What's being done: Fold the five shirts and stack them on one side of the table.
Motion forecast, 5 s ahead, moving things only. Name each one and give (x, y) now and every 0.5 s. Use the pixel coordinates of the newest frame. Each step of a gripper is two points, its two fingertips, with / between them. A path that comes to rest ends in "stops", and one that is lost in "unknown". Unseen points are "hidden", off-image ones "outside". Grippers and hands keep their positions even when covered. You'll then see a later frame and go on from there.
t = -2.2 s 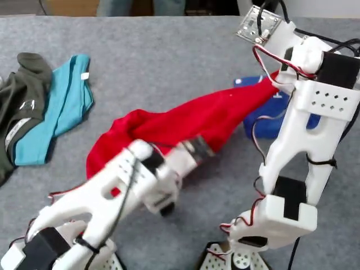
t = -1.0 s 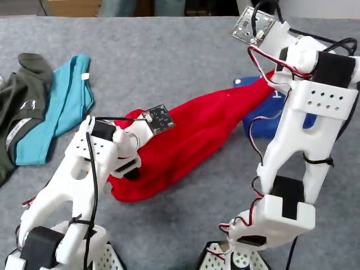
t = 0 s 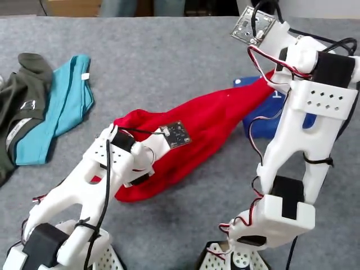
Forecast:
red t-shirt: (169, 140) (169, 140) (169, 139) (168, 126) (170, 72) (195, 137) (186, 157) (170, 150) (164, 158) stops
left gripper: (132, 182)/(120, 168) (134, 183)/(119, 166) (131, 177)/(124, 170) (109, 120)/(105, 118) (20, 46)/(13, 46) (18, 131)/(11, 132) (48, 141)/(42, 141) (76, 114)/(71, 112) (93, 128)/(86, 126) (91, 125)/(77, 124) (88, 122)/(69, 123)
right gripper: (280, 80)/(283, 76) (280, 80)/(283, 76) (280, 80)/(283, 76) (277, 63)/(281, 59) (323, 0)/(331, 0) (348, 70)/(351, 68) (285, 74)/(289, 70) (221, 62)/(225, 59) (211, 94)/(215, 91) (209, 96)/(213, 93) (207, 97)/(211, 94)

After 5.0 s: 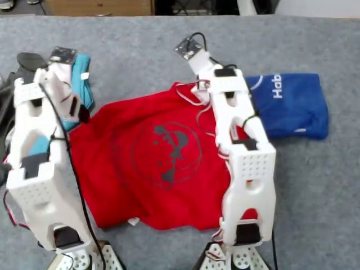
red t-shirt: (164, 158) (164, 158) (164, 158) (164, 158) (164, 158) (164, 158) (163, 156) (159, 124) (173, 133) (187, 142) (152, 120)
left gripper: (88, 122)/(69, 123) (98, 127)/(78, 124) (88, 128)/(78, 122) (95, 134)/(80, 124) (102, 139)/(83, 127) (91, 132)/(86, 129) (88, 119)/(83, 116) (53, 76)/(48, 75) (28, 120)/(24, 120) (2, 163)/(0, 164) (34, 88)/(29, 89)
right gripper: (207, 97)/(211, 94) (207, 97)/(211, 94) (207, 97)/(211, 94) (207, 97)/(211, 94) (207, 97)/(211, 94) (207, 97)/(211, 94) (207, 96)/(211, 93) (231, 22)/(236, 19) (275, 15)/(284, 15) (319, 7)/(332, 10) (229, 4)/(236, 3)

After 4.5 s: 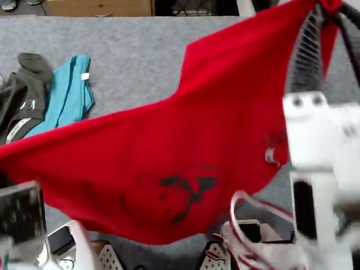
red t-shirt: (187, 142) (152, 120) (145, 115) (150, 140) (151, 149) (151, 152) (151, 154) stops
left gripper: (2, 163)/(0, 164) (34, 88)/(29, 89) (56, 69)/(50, 68) (73, 128)/(68, 128) (75, 163)/(70, 163) (73, 188)/(68, 187) (79, 200)/(66, 195) (75, 205)/(61, 199) (51, 199)/(36, 196) (43, 187)/(31, 186) (69, 169)/(61, 169)
right gripper: (319, 7)/(332, 10) (229, 4)/(236, 3) (200, 14)/(205, 11) (206, 67)/(211, 64) (219, 117)/(223, 113) (232, 163)/(236, 160) (242, 176)/(246, 172) (239, 180)/(243, 175) (233, 173)/(238, 167) (219, 169)/(224, 162) (192, 173)/(198, 166)

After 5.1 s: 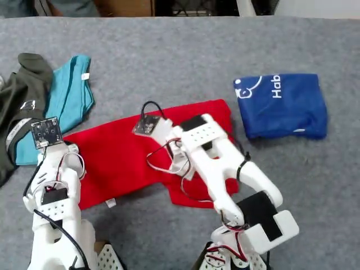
teal shirt: (58, 110) (58, 110) (58, 110) (58, 110) (58, 110) (58, 110) (58, 110) (58, 110) (50, 111) (42, 112) (25, 117)
olive green shirt: (20, 110) (20, 110) (20, 110) (20, 110) (20, 110) (20, 110) (20, 110) (20, 110) (17, 110) (14, 110) (7, 110)
left gripper: (74, 166)/(67, 165) (74, 166)/(67, 165) (75, 167)/(68, 166) (75, 167)/(68, 167) (74, 165)/(67, 164) (69, 152)/(63, 152) (69, 139)/(63, 140) (66, 131)/(60, 132) (52, 118)/(46, 119) (37, 105)/(31, 107) outside
right gripper: (187, 174)/(193, 167) (190, 195)/(195, 188) (195, 192)/(200, 187) (200, 194)/(204, 189) (197, 202)/(202, 196) (189, 190)/(193, 183) (185, 187)/(190, 180) (206, 139)/(214, 131) (210, 133)/(216, 126) (213, 127)/(218, 121) (214, 118)/(219, 112)

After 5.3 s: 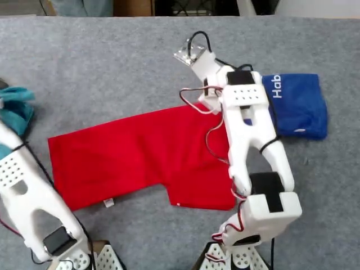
teal shirt: (11, 121) (34, 120) (24, 125) (11, 131) (17, 127) stops
olive green shirt: (2, 110) (6, 114) (5, 109) (3, 103) stops
left gripper: outside (57, 101)/(51, 103) outside outside (12, 146)/(1, 148) (85, 132)/(63, 133) (72, 132)/(52, 137) (62, 132)/(43, 141) stops
right gripper: (213, 111)/(219, 105) (220, 107)/(226, 101) (222, 102)/(230, 96) (220, 101)/(232, 93) (214, 102)/(229, 94) (217, 110)/(228, 103) (221, 114)/(230, 107) (224, 120)/(231, 113) (225, 149)/(228, 136) (226, 208)/(227, 194) (222, 211)/(222, 196)

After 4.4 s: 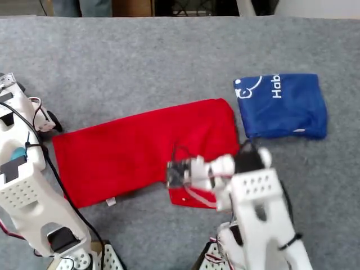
right gripper: (227, 208)/(228, 194) (223, 210)/(223, 196) (219, 213)/(219, 198) (218, 211)/(218, 200) (218, 210)/(218, 202) (216, 200)/(216, 194) (212, 177)/(212, 172) (210, 149)/(211, 137) (220, 137)/(220, 123) (220, 153)/(220, 140) (217, 156)/(218, 145)

